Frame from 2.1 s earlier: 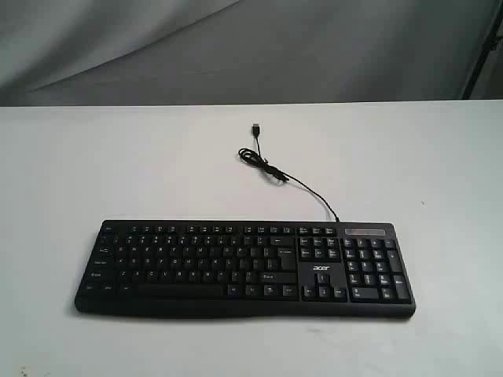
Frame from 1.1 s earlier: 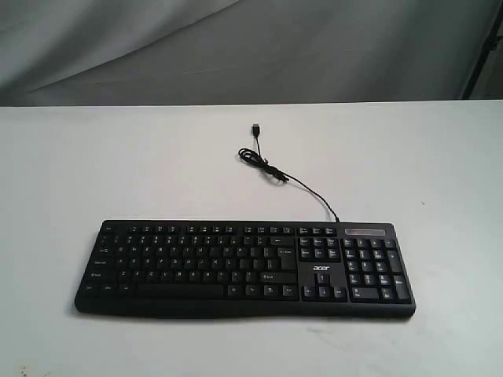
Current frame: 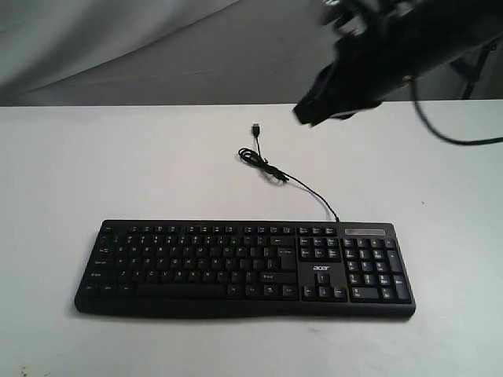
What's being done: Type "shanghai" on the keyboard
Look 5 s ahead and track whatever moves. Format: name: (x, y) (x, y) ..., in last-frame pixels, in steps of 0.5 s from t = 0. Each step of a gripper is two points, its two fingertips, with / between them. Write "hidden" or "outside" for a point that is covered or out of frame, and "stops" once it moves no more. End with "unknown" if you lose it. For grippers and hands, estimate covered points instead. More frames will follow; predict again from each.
robot's right gripper: (297, 119)/(297, 119) (153, 219)/(153, 219) (123, 253)/(123, 253) (127, 256)/(127, 256) (128, 250)/(128, 250) (186, 252)/(186, 252) (182, 259)/(182, 259) (182, 254)/(182, 254) (174, 246)/(174, 246) (108, 244)/(108, 244) (114, 256)/(114, 256)

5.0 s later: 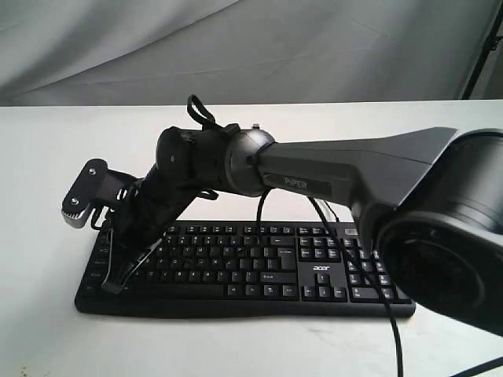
robot's right gripper: (114, 256)/(114, 256) (114, 262)/(114, 262) (144, 241)/(144, 241) (186, 270)/(186, 270) (186, 266)/(186, 266) (187, 269)/(187, 269) (165, 252)/(165, 252) (169, 264)/(169, 264) (183, 251)/(183, 251) (184, 258)/(184, 258) (184, 261)/(184, 261)

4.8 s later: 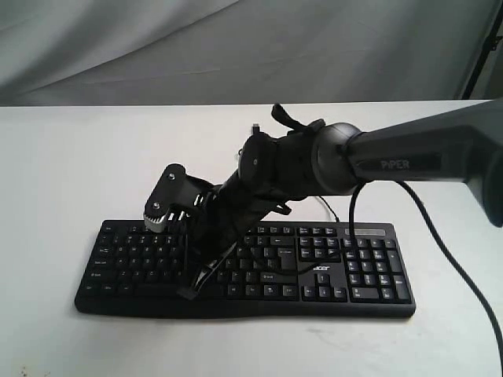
robot's right gripper: (184, 260)/(184, 260) (155, 238)/(155, 238) (113, 250)/(113, 250) (116, 257)/(116, 257) (185, 235)/(185, 235) (206, 244)/(206, 244) (206, 246)/(206, 246) (202, 228)/(202, 228) (237, 168)/(237, 168) (238, 137)/(238, 137) (307, 49)/(307, 49)

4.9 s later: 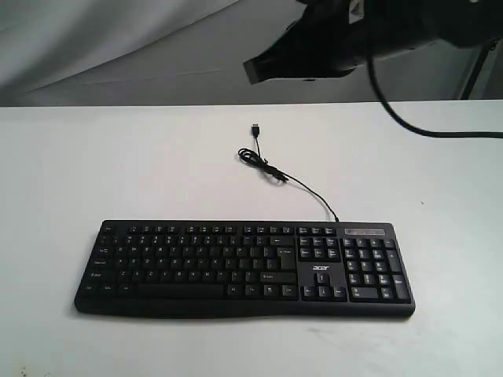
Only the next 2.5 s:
robot's right gripper: (287, 64)/(287, 64) (495, 57)/(495, 57) outside stops

